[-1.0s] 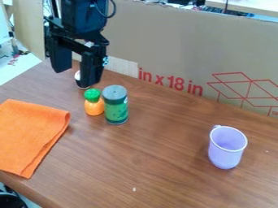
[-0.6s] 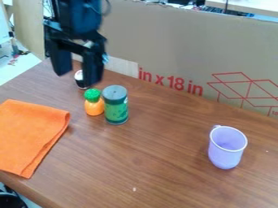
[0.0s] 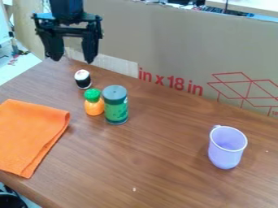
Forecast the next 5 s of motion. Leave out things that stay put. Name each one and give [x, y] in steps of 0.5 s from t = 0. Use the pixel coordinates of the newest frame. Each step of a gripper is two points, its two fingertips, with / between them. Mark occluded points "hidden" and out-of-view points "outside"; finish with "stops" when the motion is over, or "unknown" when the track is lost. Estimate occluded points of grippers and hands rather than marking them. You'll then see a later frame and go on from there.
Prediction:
orange toy pineapple with green top: [94, 102] [94, 102] [94, 102] [94, 102] [94, 102] [94, 102] [94, 102] [88, 102] [82, 78] [93, 38] [145, 59]
black robot gripper: [57, 60]/[89, 63] [49, 66]/[80, 63] [55, 80]/[83, 71] [65, 87]/[92, 77] [69, 92]/[95, 84] [72, 96]/[99, 87] [76, 100]/[102, 90] [74, 101]/[95, 92] [71, 75]/[90, 71] [81, 32]/[103, 33] [135, 50]/[159, 56]

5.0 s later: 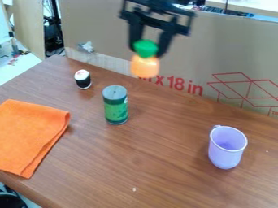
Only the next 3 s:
orange toy pineapple with green top: [145, 59] [146, 119] [142, 154] [137, 183] [126, 189] stops
black robot gripper: [135, 50]/[159, 56] [136, 108]/[159, 117] [132, 141]/[155, 153] [127, 167]/[150, 181] [116, 158]/[146, 177] [88, 80]/[122, 88] [52, 55]/[85, 59]

